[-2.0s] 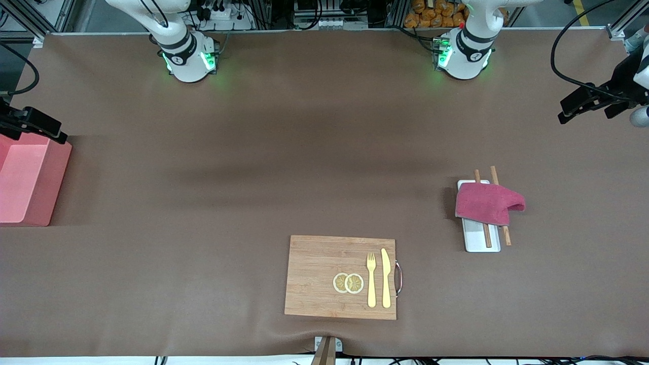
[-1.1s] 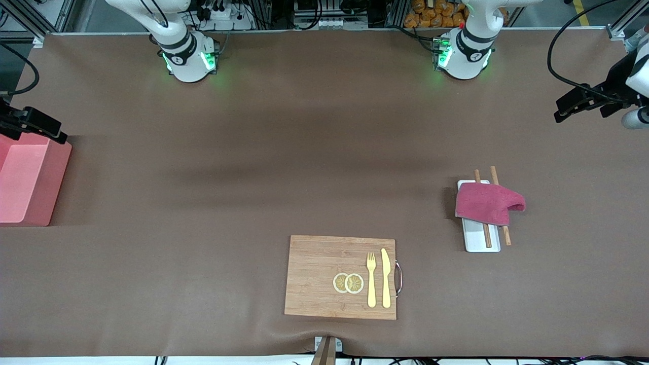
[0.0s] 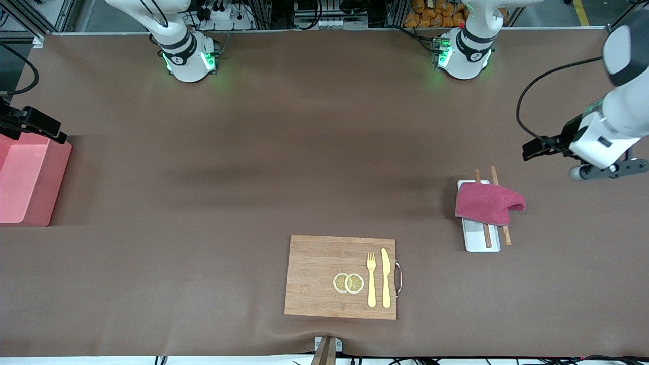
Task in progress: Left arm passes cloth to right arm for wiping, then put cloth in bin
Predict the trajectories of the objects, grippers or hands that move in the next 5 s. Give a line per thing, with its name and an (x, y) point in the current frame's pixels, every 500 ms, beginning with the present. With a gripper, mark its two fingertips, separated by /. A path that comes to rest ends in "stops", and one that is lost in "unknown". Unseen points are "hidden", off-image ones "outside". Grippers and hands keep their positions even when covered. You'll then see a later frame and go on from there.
pink cloth: (488, 203) (488, 203) (488, 203) (488, 203) (487, 203) (486, 204) (486, 205) (486, 206) (486, 207) (458, 201) (395, 188)
robot's left gripper: (525, 158)/(561, 154) (511, 177)/(543, 172) (506, 187)/(535, 183) (496, 196)/(524, 192) (495, 198)/(519, 195) (498, 198)/(509, 197) (499, 200)/(505, 200) (501, 201)/(501, 201) (498, 203)/(498, 203) (475, 195)/(476, 195) (407, 178)/(408, 178)
robot's right gripper: (21, 136)/(63, 140) (21, 136)/(63, 140) (21, 136)/(63, 140) (21, 136)/(63, 140) (20, 136)/(63, 140) (18, 136)/(61, 140) (18, 136)/(61, 140) (18, 136)/(61, 140) (19, 136)/(61, 140) (28, 143)/(69, 147) (82, 183)/(117, 186)

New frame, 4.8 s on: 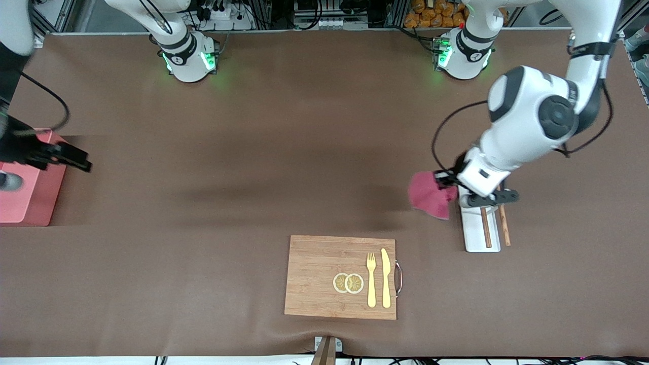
pink cloth: (431, 194) (354, 180) (280, 171) (239, 180) (229, 173) (231, 172) (231, 171) (217, 179) (208, 189) (202, 202) (197, 215)
robot's left gripper: (440, 187)/(441, 187) (360, 163)/(361, 162) (283, 165)/(283, 165) (241, 174)/(241, 173) (231, 168)/(231, 167) (230, 166)/(230, 166) (229, 166)/(229, 165) (228, 169)/(230, 163) (252, 174)/(265, 152) (323, 173)/(343, 150) (431, 155)/(465, 141)
robot's right gripper: (48, 166)/(88, 168) (121, 188)/(148, 201) (166, 184)/(180, 210) (202, 168)/(212, 199) (206, 154)/(215, 185) (207, 145)/(218, 176) (216, 156)/(220, 165) (209, 165)/(210, 165) (206, 173)/(206, 173) (231, 198)/(232, 198) (158, 219)/(158, 219)

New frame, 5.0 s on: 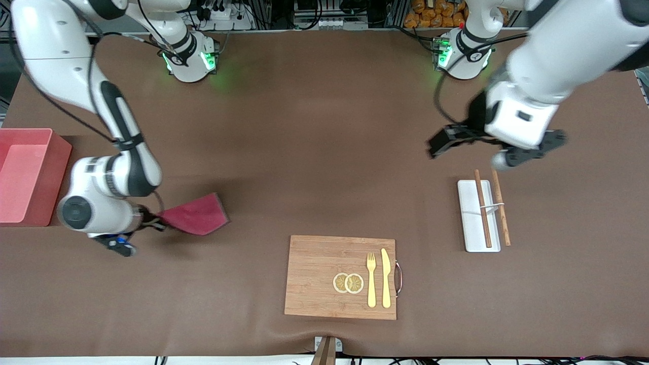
pink cloth: (197, 215) (152, 210) (108, 205) (80, 203) (107, 215) (183, 219) (210, 220) (86, 187) (41, 180) (9, 178) (16, 190)
robot's left gripper: (431, 155)/(465, 141) (511, 145)/(551, 137) (543, 140)/(584, 135) (548, 136)/(589, 130) stops
robot's right gripper: (158, 219)/(158, 219) (80, 216)/(81, 216) (10, 198)/(11, 198) (45, 205)/(46, 205) (111, 230)/(112, 230) (187, 234)/(187, 234) (175, 210)/(175, 210) (53, 180)/(54, 180) outside outside outside

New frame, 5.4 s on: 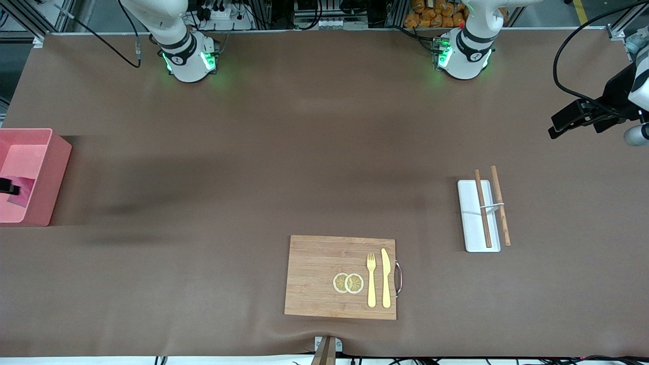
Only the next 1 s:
robot's right gripper: outside/(16, 191) (35, 184)/(75, 184) (22, 151)/(64, 152)

